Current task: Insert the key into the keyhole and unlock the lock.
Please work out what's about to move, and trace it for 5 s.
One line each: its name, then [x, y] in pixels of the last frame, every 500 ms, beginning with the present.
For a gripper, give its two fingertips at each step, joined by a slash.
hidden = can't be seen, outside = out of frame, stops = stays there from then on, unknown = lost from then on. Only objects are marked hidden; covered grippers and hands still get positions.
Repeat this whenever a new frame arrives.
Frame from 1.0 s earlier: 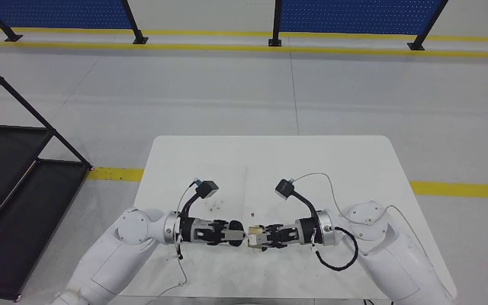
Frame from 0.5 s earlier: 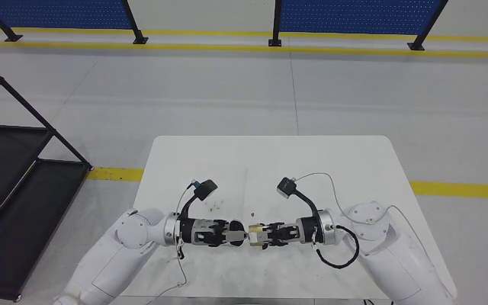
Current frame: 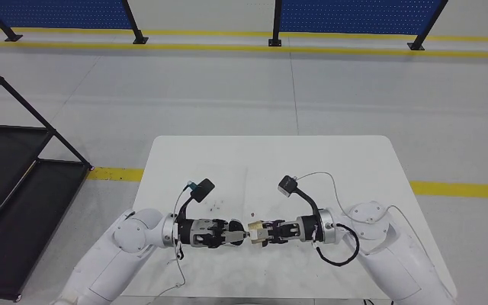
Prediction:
brass padlock: [262, 233] [262, 231] [262, 231] [262, 230] [264, 230] [265, 227] [266, 226] stops
small silver key: [248, 233] [249, 233] [249, 232] [249, 232] [250, 231] [252, 230] [252, 228] [252, 227] [253, 227] [253, 226] [254, 223]
robot's left gripper: [246, 234]/[246, 235] [246, 232]/[246, 232] [246, 232]/[246, 232] [246, 231]/[246, 232] [248, 231]/[248, 231] [250, 230]/[251, 231] [250, 229]/[250, 229] [250, 228]/[250, 228] [247, 221]/[249, 228] [189, 184]/[212, 234] [180, 184]/[202, 233]

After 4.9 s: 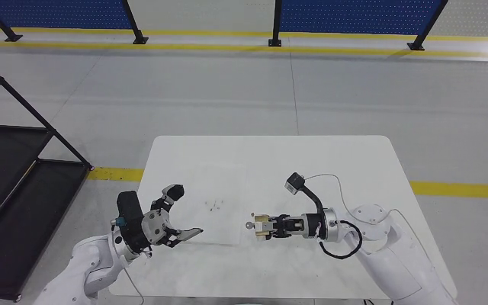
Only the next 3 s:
brass padlock: [267, 226] [272, 214] [294, 188] [306, 186] [312, 187] [309, 189] [304, 189]
small silver key: [253, 226] [259, 212] [283, 185] [298, 184] [305, 184] [302, 183] [303, 179]
robot's right gripper: [254, 229]/[254, 229] [260, 215]/[260, 215] [283, 187]/[283, 188] [302, 182]/[303, 182] [307, 186]/[307, 187] [306, 184]/[313, 190] [302, 172]/[330, 191]

